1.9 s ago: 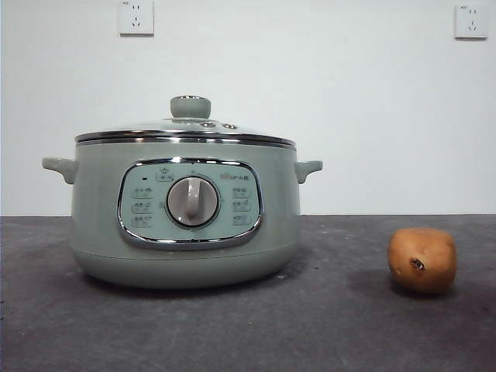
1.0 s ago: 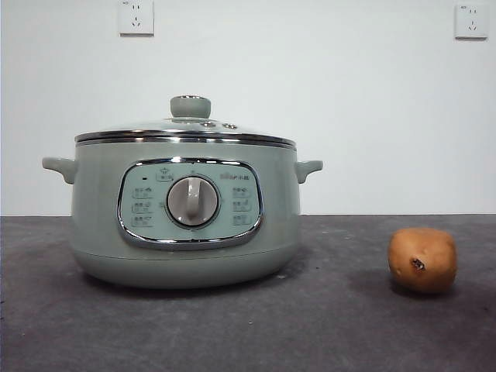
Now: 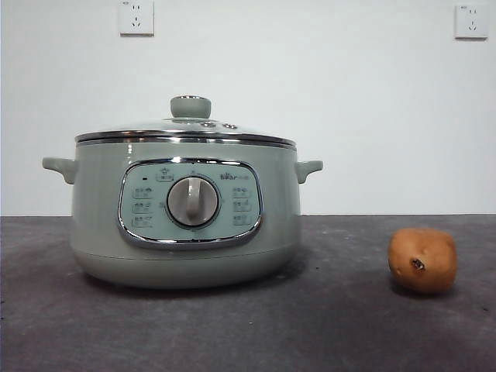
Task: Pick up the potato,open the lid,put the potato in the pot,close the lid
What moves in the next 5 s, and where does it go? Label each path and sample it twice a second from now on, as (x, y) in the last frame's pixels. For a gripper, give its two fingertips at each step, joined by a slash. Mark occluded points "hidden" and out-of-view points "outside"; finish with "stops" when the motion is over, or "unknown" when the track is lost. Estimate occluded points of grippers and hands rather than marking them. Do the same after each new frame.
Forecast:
brown potato: (422, 260) (422, 260) (422, 260) (422, 260) (422, 260) (444, 237) (467, 152) (473, 137) (369, 43) (207, 112) hidden
glass pot lid with knob: (186, 128) (186, 128) (186, 128) (186, 128) (186, 128) (186, 128) (186, 128) (186, 128) (144, 46) (18, 47) (4, 50)
left gripper: outside outside (0, 116)/(35, 86) (0, 116)/(40, 85) (0, 111)/(48, 77) (76, 98)/(135, 63) (167, 116)/(218, 99) (175, 114)/(210, 111) (133, 22)/(170, 22) (4, 26)/(41, 25) (0, 27)/(10, 26)
right gripper: outside outside (423, 134)/(494, 163) (380, 212)/(479, 235) (381, 257)/(458, 269) (403, 241)/(475, 241) (426, 155)/(494, 156) (434, 141)/(494, 142) (336, 45)/(398, 52) (178, 111)/(230, 130) (151, 172)/(210, 184)

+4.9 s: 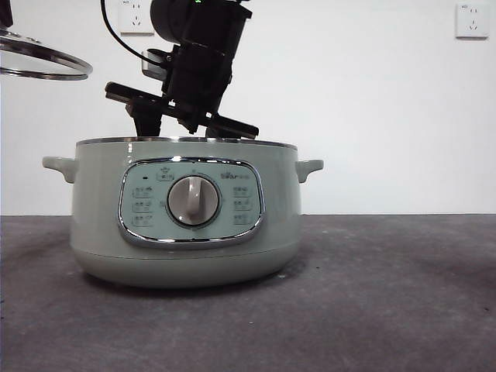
glass pot lid with knob: (4, 50) (5, 51) (24, 56) (105, 76) (167, 104) (186, 125) stops
left gripper: (0, 27)/(9, 26) (0, 28)/(14, 26) (17, 31)/(39, 31) (96, 50)/(133, 53) (159, 82)/(195, 84) (175, 110)/(211, 109) (179, 115)/(214, 114) (150, 56)/(206, 39) outside outside outside
right gripper: (151, 177)/(208, 188) (149, 155)/(220, 166) (165, 121)/(246, 133) (275, 66)/(350, 81) (420, 95)/(494, 113) (392, 69)/(463, 109) (387, 63)/(456, 107) (390, 63)/(460, 109) (415, 59)/(471, 103) (452, 63)/(486, 94) (459, 65)/(473, 75)

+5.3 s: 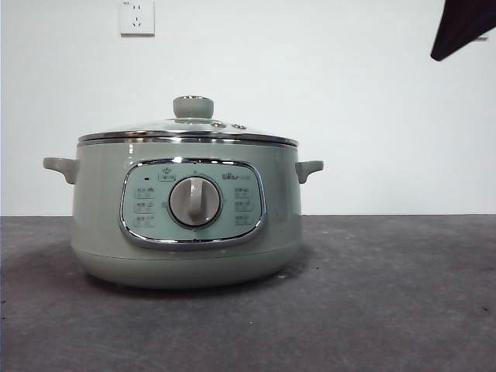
right gripper: (436, 59)/(446, 59) (426, 50)/(432, 50) (426, 50)/(431, 50) (439, 44)/(445, 45) outside outside outside outside outside outside outside

